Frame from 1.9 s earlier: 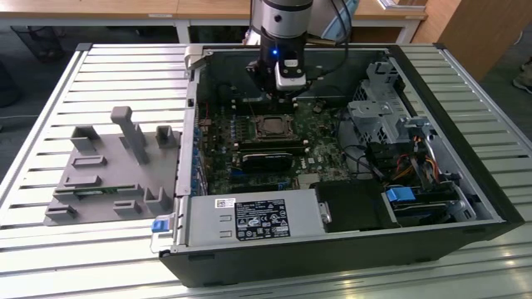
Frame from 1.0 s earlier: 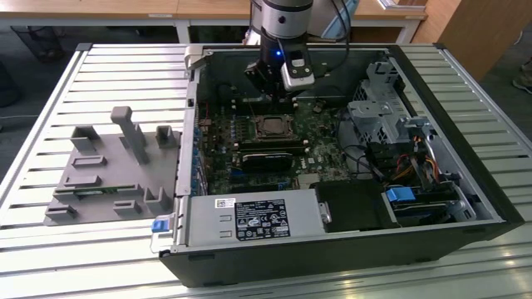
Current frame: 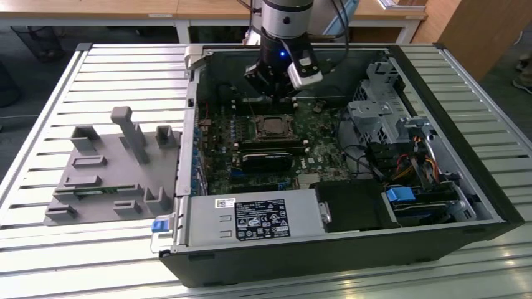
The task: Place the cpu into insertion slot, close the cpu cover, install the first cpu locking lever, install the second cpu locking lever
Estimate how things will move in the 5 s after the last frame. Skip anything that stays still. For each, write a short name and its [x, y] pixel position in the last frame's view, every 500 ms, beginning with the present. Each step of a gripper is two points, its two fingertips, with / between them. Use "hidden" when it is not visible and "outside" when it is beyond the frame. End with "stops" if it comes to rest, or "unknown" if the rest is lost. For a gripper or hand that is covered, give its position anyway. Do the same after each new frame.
gripper: [275, 110]/[274, 110] [275, 110]/[274, 110] [271, 110]/[270, 110] [264, 111]/[263, 111] [258, 111]/[257, 111] [254, 109]/[253, 109] [250, 109]/[249, 109] [246, 108]/[245, 108] [243, 107]/[242, 107] [242, 105]/[241, 105] [242, 102]/[241, 102]

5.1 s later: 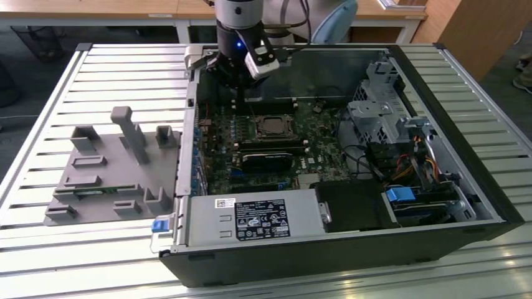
metal CPU locking lever: [251, 107] [253, 107] [255, 106] [258, 105] [263, 107] [268, 109] stops
gripper: [242, 102]/[241, 102] [243, 101]/[242, 101] [247, 101]/[246, 101] [256, 101]/[255, 101] [266, 101]/[265, 101] [268, 100]/[267, 100] [268, 99]/[267, 99] [268, 100]/[267, 100] [269, 102]/[268, 102] stops

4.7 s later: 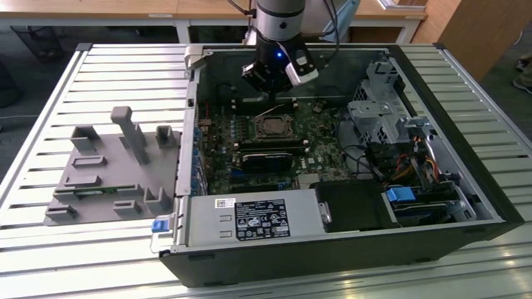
gripper: [272, 104]/[271, 104] [272, 105]/[271, 105] [274, 105]/[273, 106] [275, 106]/[274, 106] [275, 106]/[274, 106] [277, 106]/[276, 106] [278, 107]/[277, 107] [279, 109]/[278, 109] stops

